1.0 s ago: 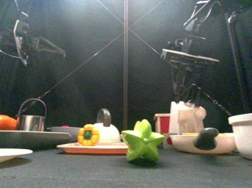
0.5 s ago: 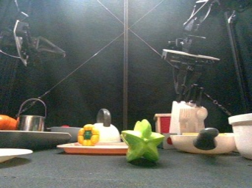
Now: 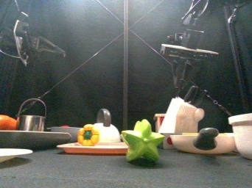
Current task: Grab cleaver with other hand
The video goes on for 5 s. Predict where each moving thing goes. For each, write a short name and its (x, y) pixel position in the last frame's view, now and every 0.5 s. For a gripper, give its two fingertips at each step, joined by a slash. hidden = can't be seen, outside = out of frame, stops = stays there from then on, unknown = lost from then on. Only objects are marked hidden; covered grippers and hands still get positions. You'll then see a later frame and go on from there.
white cleaver with black handle: (174, 109) (178, 103) (181, 97) (183, 90) (182, 83) (182, 76) (163, 71) (141, 66) (126, 55) (112, 44) (108, 37)
left gripper: (65, 53)/(64, 57) (65, 53)/(64, 57) (65, 53)/(64, 57) (65, 53)/(64, 57) (65, 53)/(64, 57) (65, 54)/(64, 58) (64, 50)/(63, 54) (63, 45)/(62, 50) (71, 41)/(72, 49) (79, 37)/(84, 50) (81, 31)/(84, 43)
right gripper: (176, 88)/(182, 89) (179, 81)/(184, 82) (182, 75)/(187, 76) (185, 67)/(189, 69) (185, 60)/(190, 61) (186, 52)/(190, 54) (172, 48)/(176, 50) (155, 44)/(158, 47) (141, 34)/(144, 37) (129, 23)/(131, 26) (124, 17)/(127, 20)

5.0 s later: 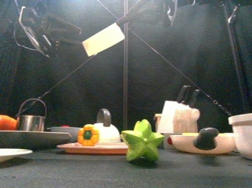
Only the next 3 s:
white cleaver with black handle: (108, 37) (107, 31) (108, 31) (108, 28) (107, 27) stops
left gripper: (81, 31)/(84, 44) (86, 32)/(84, 35) (87, 34)/(85, 36) (87, 32)/(85, 34) (87, 32)/(86, 34) (87, 34)/(86, 35) (87, 34)/(86, 36)
right gripper: (124, 17)/(127, 20) (124, 11)/(126, 14) (125, 10)/(127, 13) (125, 7)/(127, 10) (124, 5)/(126, 9) stops

